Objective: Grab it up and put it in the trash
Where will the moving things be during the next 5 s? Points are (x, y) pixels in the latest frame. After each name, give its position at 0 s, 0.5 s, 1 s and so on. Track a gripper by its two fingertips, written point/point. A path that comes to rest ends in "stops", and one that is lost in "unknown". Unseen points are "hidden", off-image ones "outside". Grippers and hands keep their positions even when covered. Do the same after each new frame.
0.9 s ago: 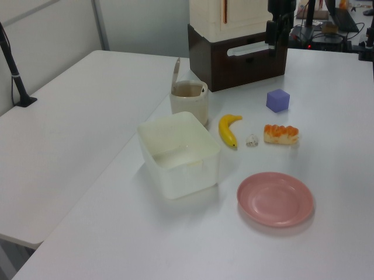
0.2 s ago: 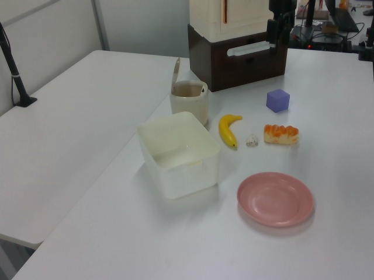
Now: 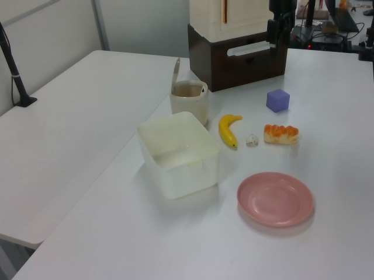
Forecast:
crumpled white paper ball: (252, 141) (252, 141) (252, 141) (252, 141) (252, 141) (250, 136) (238, 111) (224, 88) (205, 74) (195, 82) hidden
gripper: (285, 45)/(274, 55) (282, 48)/(274, 58) (277, 67)/(270, 78) (261, 99)/(255, 111) (260, 124)/(255, 137) (256, 140)/(252, 153) (247, 131)/(246, 135) (228, 87)/(226, 91) (208, 78)/(204, 81) (199, 75)/(194, 78) (198, 75)/(190, 81)

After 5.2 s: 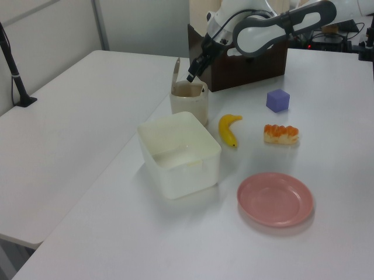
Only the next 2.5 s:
gripper: (198, 74)/(190, 80) (208, 69)/(197, 77) (238, 59)/(227, 68) (270, 47)/(259, 58) (276, 50)/(266, 63) (287, 52)/(278, 64)

